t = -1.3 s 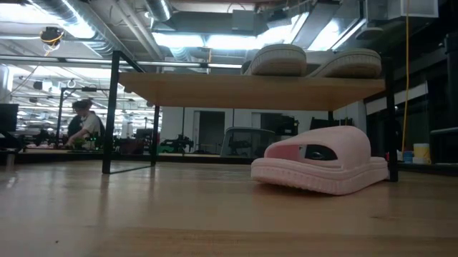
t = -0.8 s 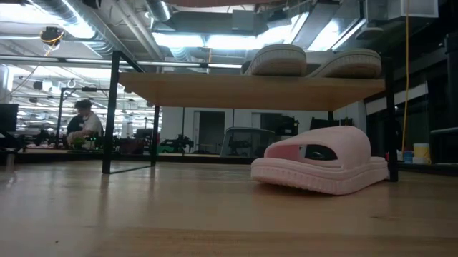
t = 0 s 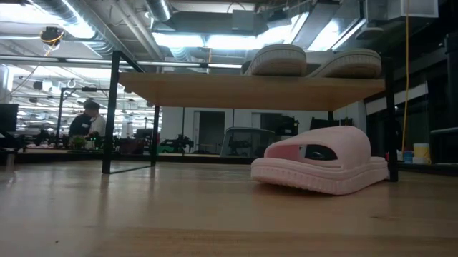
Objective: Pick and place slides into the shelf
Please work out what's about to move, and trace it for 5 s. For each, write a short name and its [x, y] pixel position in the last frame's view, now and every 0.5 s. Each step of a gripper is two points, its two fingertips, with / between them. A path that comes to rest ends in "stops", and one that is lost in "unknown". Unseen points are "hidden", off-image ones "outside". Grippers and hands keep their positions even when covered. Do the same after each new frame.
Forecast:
pink slide sandal: hidden hidden hidden [247, 2] [249, 1] [246, 1] [222, 3] [203, 13] [206, 23] [210, 23] [212, 16]
robot's left gripper: outside outside outside outside outside outside outside outside [183, 5]/[183, 5] [183, 3]/[183, 3] outside

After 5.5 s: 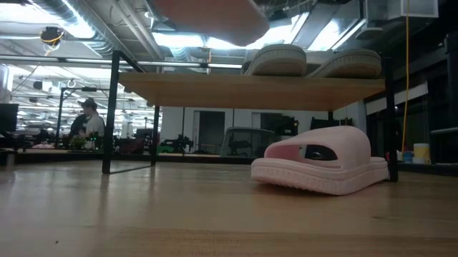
pink slide sandal: [213, 11] [210, 13] [206, 16] [203, 18] [215, 10] [225, 3] stops

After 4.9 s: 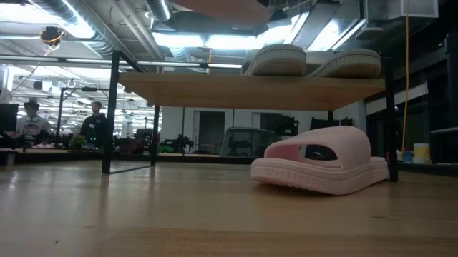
pink slide sandal: [222, 4] [226, 4] [230, 5] [239, 5] [250, 3] [254, 2] [258, 1] [247, 3] [222, 7] [206, 16] [198, 29]
robot's right gripper: outside outside outside outside outside outside outside outside outside outside [223, 4]/[222, 5]

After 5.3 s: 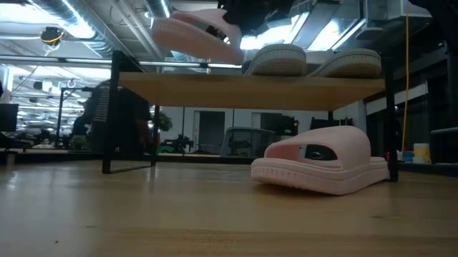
pink slide sandal: [198, 37] [198, 47] [198, 50] [198, 53] [197, 55] [194, 53] stops
robot's right gripper: [222, 10]/[220, 11] [219, 24]/[218, 25] [220, 30]/[218, 32] [220, 29]/[218, 33] [222, 24]/[215, 38] outside outside outside outside outside outside

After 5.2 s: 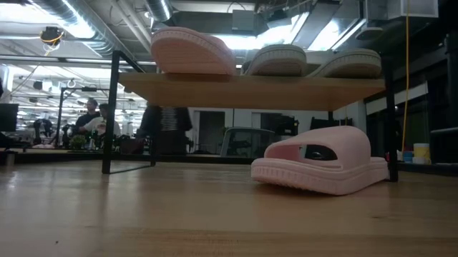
pink slide sandal: [193, 52] [193, 52] [201, 52] [210, 52] [213, 54] stops
robot's left gripper: outside [161, 38]/[161, 38] [167, 45]/[167, 45] [184, 40]/[184, 40] [188, 42]/[188, 42] [176, 48]/[176, 48] [182, 66]/[182, 66] [179, 61]/[179, 61] [177, 4]/[177, 4] outside outside

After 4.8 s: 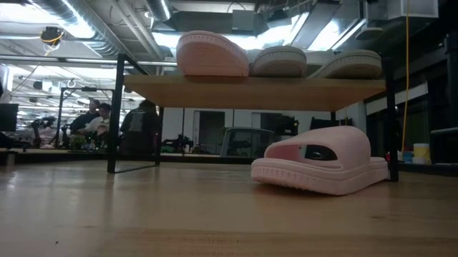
pink slide sandal: [322, 163] [322, 163] [322, 163] [322, 163] [322, 163] [322, 163] [323, 164] [323, 164] [326, 165] [335, 158] [334, 98]
robot's right gripper: outside outside [377, 41]/[377, 42] [376, 73]/[375, 81] [362, 103]/[361, 114] [357, 127]/[358, 135] [356, 116]/[354, 124] [354, 112]/[353, 123] [344, 127]/[343, 140] [335, 124]/[335, 126] [322, 47]/[321, 51]

